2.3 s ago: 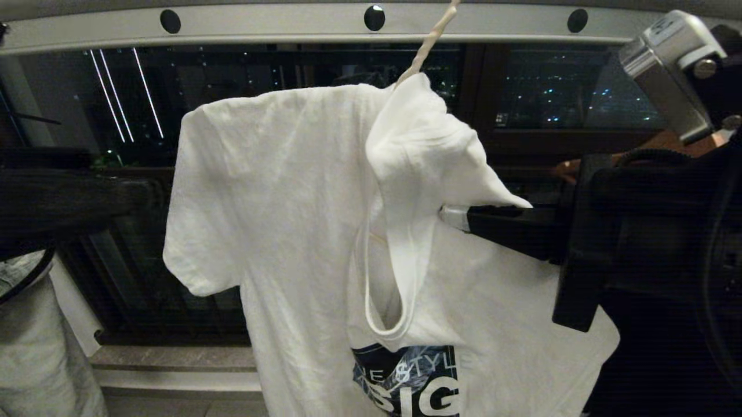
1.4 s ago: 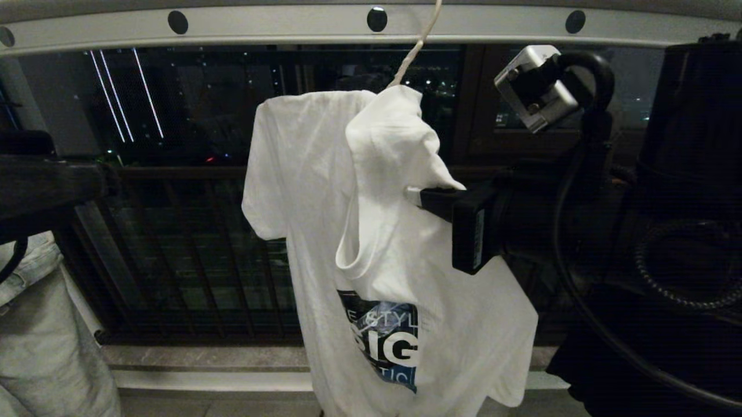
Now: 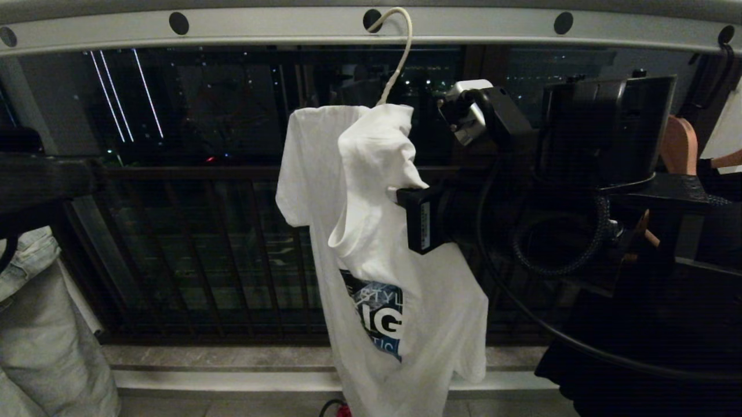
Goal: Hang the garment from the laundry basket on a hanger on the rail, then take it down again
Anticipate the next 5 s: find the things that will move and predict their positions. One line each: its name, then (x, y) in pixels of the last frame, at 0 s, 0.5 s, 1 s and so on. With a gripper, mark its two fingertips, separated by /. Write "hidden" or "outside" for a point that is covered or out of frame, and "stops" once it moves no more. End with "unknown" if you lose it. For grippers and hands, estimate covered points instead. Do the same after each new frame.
white printed T-shirt: (380, 262) (379, 269) (376, 268) (371, 267) (373, 283) (381, 292) (400, 292) (441, 301) (431, 301) (402, 292) (389, 288)
cream wire hanger: (376, 141) (374, 153) (371, 154) (358, 159) (351, 163) (361, 168) (385, 171) (417, 180) (408, 181) (383, 181) (371, 180)
robot's left gripper: (96, 161)/(87, 161) (93, 157)/(84, 158) (90, 156)/(81, 156) (90, 157)/(81, 157) (105, 159)/(97, 159) (112, 160)/(105, 161) (127, 163)/(121, 163) (171, 165)/(166, 165) (191, 168)/(187, 168) (210, 169)/(207, 168) (227, 168)/(225, 168)
robot's right gripper: (393, 194)/(396, 193) (389, 202)/(393, 201) (384, 206)/(401, 199) (377, 221)/(423, 200) (387, 216)/(444, 190) (395, 224)/(457, 195) (410, 219)/(474, 188) (447, 184)/(476, 171) (469, 163)/(470, 162) (469, 179)/(485, 171) (425, 194)/(470, 164)

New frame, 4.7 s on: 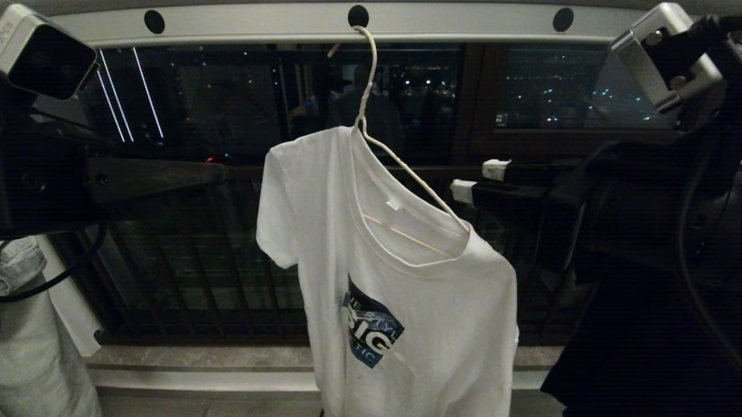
white printed T-shirt: (392, 290) (388, 287) (395, 288) (416, 290) stops
cream wire hanger: (374, 181) (371, 180) (381, 180) (398, 184) (405, 182) (404, 182) (401, 184) stops
robot's left gripper: (221, 167)/(218, 166) (227, 168)/(225, 168) (226, 168)/(223, 167) (219, 164)/(216, 163) (233, 172)/(231, 172) (276, 190)/(262, 186) (321, 184)/(310, 168) (346, 201)/(368, 191) (313, 179)/(371, 189) (320, 170)/(383, 178) (339, 166)/(372, 169)
robot's right gripper: (457, 190)/(485, 172) (408, 203)/(457, 166) (388, 196)/(442, 157) (396, 175)/(419, 160) (411, 160)/(414, 159) (410, 160)/(413, 158) (406, 163)/(409, 161) stops

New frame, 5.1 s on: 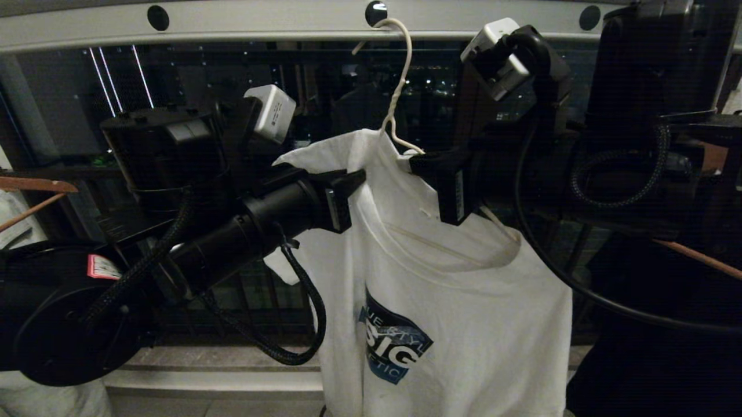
robot's left gripper: (350, 168)/(362, 169) (345, 141)/(347, 141) (310, 126)/(312, 126) (301, 145)/(303, 145) (303, 141)/(304, 141) (295, 147)/(320, 142) (278, 150)/(315, 143) (261, 145)/(264, 144) (263, 148)/(265, 148) (267, 154)/(269, 153) (274, 182)/(276, 181)
robot's right gripper: (403, 163)/(406, 161) (405, 164)/(407, 162) (406, 166)/(408, 164) (410, 163)/(413, 161) (411, 164)/(414, 162) (410, 166)/(413, 164) (409, 168)/(412, 166) (407, 170)/(410, 169) (395, 183)/(423, 163) (438, 169)/(486, 133) (575, 168)/(581, 161)

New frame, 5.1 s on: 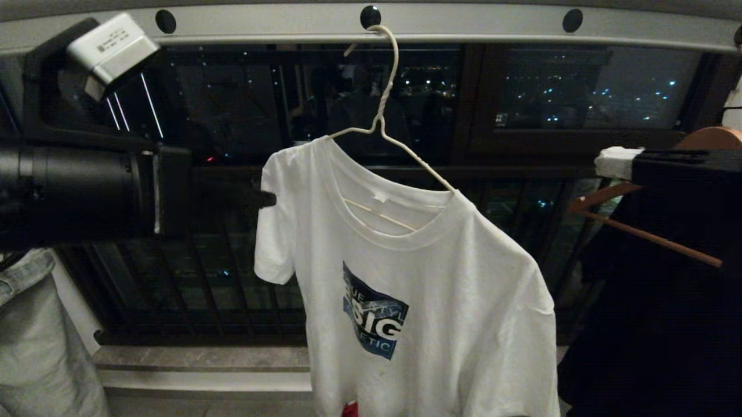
white printed T-shirt: (413, 295) (427, 298) (434, 299) (432, 300) (418, 300) (418, 299) (408, 297) (414, 297) (414, 297) (403, 296) (390, 293)
robot's left gripper: (270, 195)/(272, 195) (137, 304)/(138, 305) outside outside outside outside stops
robot's right gripper: (598, 167)/(599, 165) outside outside outside outside outside stops

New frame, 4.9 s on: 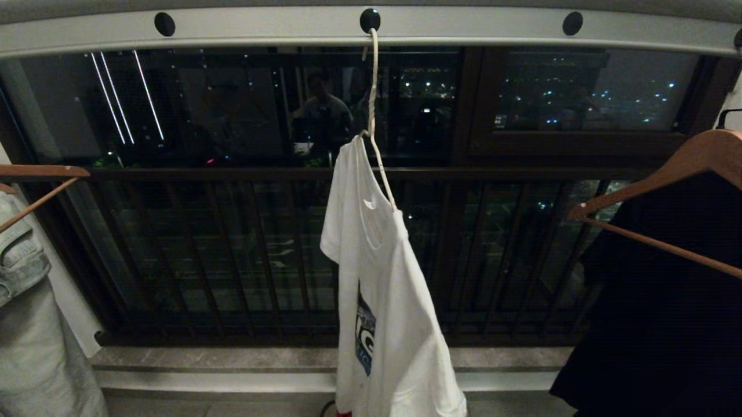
robot's right gripper: outside outside outside outside (628, 153)/(628, 153) (499, 111)/(500, 112) (425, 127)/(427, 127) (364, 131)/(393, 133) (338, 145)/(407, 147) (346, 139)/(418, 138) (361, 135)/(405, 133)

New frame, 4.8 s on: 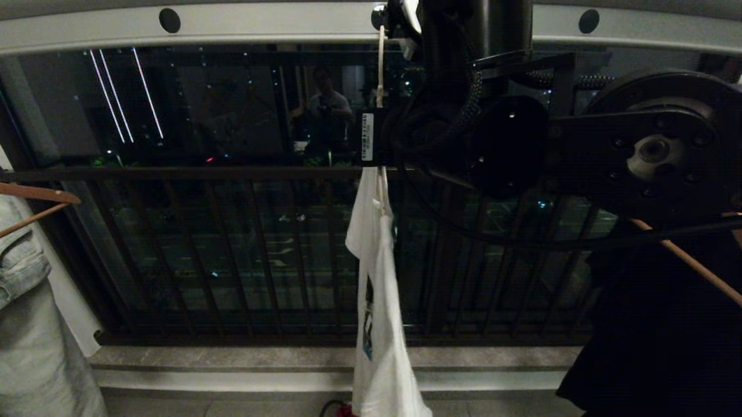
white printed T-shirt: (381, 292) (406, 297) (419, 297) (419, 292) (419, 292) (413, 296) (402, 301) (398, 303) (395, 287) (414, 277) (446, 309)
cream wire hanger: (380, 173) (391, 169) (399, 165) (400, 161) (397, 158) (393, 161) (383, 168) (379, 173) (383, 148) (398, 134) (432, 192)
robot's right gripper: (351, 137)/(415, 135) (381, 126)/(383, 126) (381, 126)/(384, 126) (386, 120)/(389, 120) (381, 110)/(385, 110) (378, 113)/(382, 113) (370, 118)/(374, 118) (364, 129)/(368, 129) (368, 97)/(372, 97) (380, 77)/(384, 77) (398, 139)/(402, 138)

